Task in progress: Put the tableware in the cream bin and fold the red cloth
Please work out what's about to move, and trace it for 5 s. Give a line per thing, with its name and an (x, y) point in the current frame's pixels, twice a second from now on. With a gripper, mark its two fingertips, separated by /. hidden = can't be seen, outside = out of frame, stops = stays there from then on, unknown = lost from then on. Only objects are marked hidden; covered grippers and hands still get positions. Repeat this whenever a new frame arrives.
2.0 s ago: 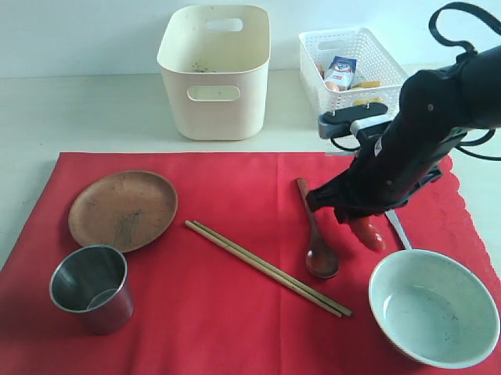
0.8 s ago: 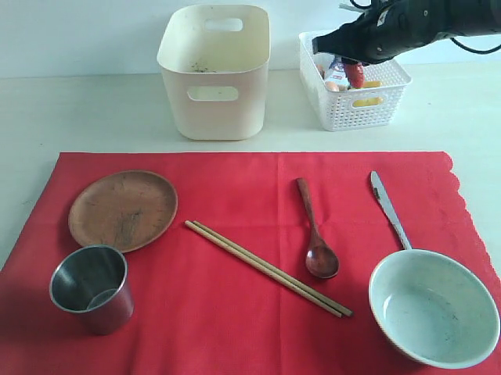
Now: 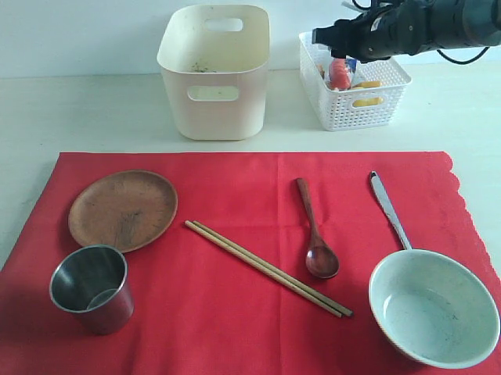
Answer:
silver table knife: (391, 213) (391, 213) (391, 213) (391, 213) (391, 213) (391, 213) (391, 213) (391, 213) (387, 212) (380, 211) (379, 211)
robot's right gripper: (329, 45)/(359, 46) (328, 39)/(366, 41) (356, 14)/(387, 15) (431, 15)/(431, 15) (440, 117)/(440, 117) (434, 186)/(434, 186) (385, 231)/(396, 230) (372, 218)/(401, 213) (369, 224)/(398, 219) (375, 220)/(384, 218) (376, 184)/(377, 184)

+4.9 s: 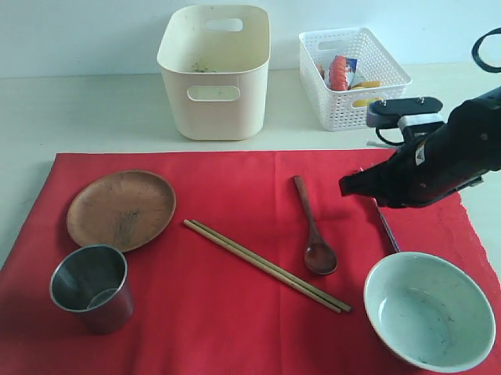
silver table knife: (380, 211) (376, 212) (375, 211) (374, 209) (370, 180) (318, 33) (278, 10) (241, 17) (219, 91) stops
robot's right gripper: (379, 202)/(383, 202) (364, 146)/(364, 146) (371, 216)/(389, 215) (371, 219)/(380, 218) (360, 172)/(368, 171) outside outside outside outside (260, 20)/(286, 11) (316, 41)/(317, 40)

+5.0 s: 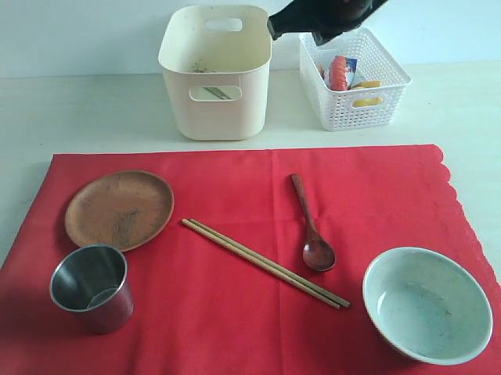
dark wooden spoon: (312, 226) (312, 226) (312, 226) (312, 226) (297, 186) (277, 136) (258, 86) (218, 37) (224, 39) (221, 83) (219, 94)
robot's right gripper: (316, 41)/(317, 40) (317, 158)/(318, 158) (293, 212)/(304, 208) (290, 219)/(311, 211) (296, 222)/(307, 218) (288, 182)/(295, 180) (246, 83)/(253, 81) outside outside outside outside

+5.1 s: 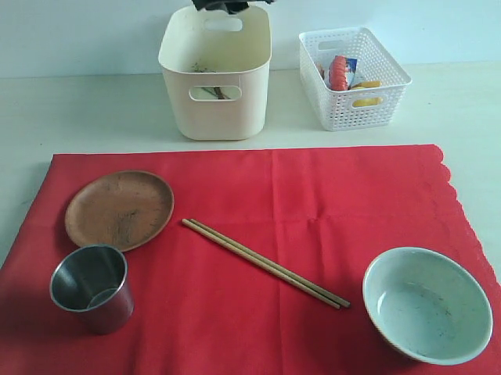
wooden chopstick: (261, 264) (261, 264) (261, 264) (261, 261) (261, 252) (236, 187) (227, 59) (223, 28) (235, 23) (220, 42) (207, 51)
wooden chopstick: (270, 262) (270, 262) (270, 262) (271, 259) (272, 252) (250, 191) (329, 212) (344, 220) stops
robot's right gripper: (202, 3)/outside (228, 134)/(253, 118) (225, 241)/(244, 215) (234, 269)/(247, 240) (242, 258)/(250, 242) (221, 187)/(224, 183) (200, 18)/(204, 14) outside outside outside outside

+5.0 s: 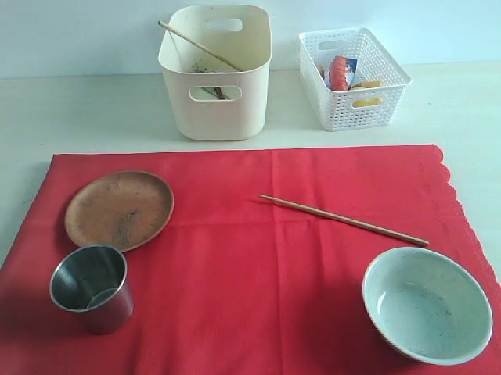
wooden chopstick: (207, 51) (217, 85) (225, 96) stops
wooden chopstick: (344, 220) (344, 220) (344, 220) (343, 218) (335, 203) (265, 66) (258, 0) (246, 1) (237, 18) (195, 67) (195, 67)
robot's right gripper: outside (295, 173)/(312, 158) (319, 202)/(336, 186) (320, 219)/(338, 204) (326, 206)/(330, 203) (256, 62)/(261, 60) outside outside outside outside (284, 14)/(285, 13)

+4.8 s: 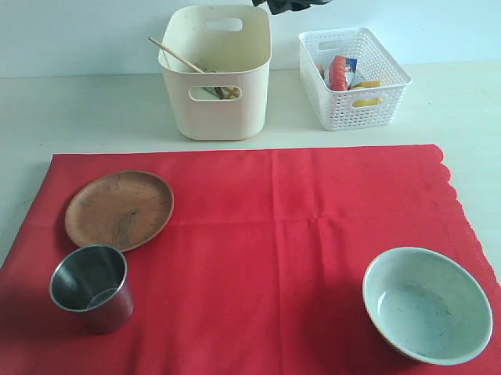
pale green bowl: (427, 306) (427, 306) (427, 306) (427, 306) (427, 306) (412, 298) (392, 288) (351, 242) (283, 104) (255, 24) (234, 9)
robot's right gripper: (270, 8)/(279, 5) (289, 47)/(290, 47) (315, 131)/(315, 131) (416, 222)/(418, 221) (406, 255)/(445, 238) (400, 276)/(433, 258) (408, 270)/(430, 259) (381, 247)/(385, 246) (319, 70)/(322, 70) (291, 26)/(294, 26) (266, 5)/(268, 5)

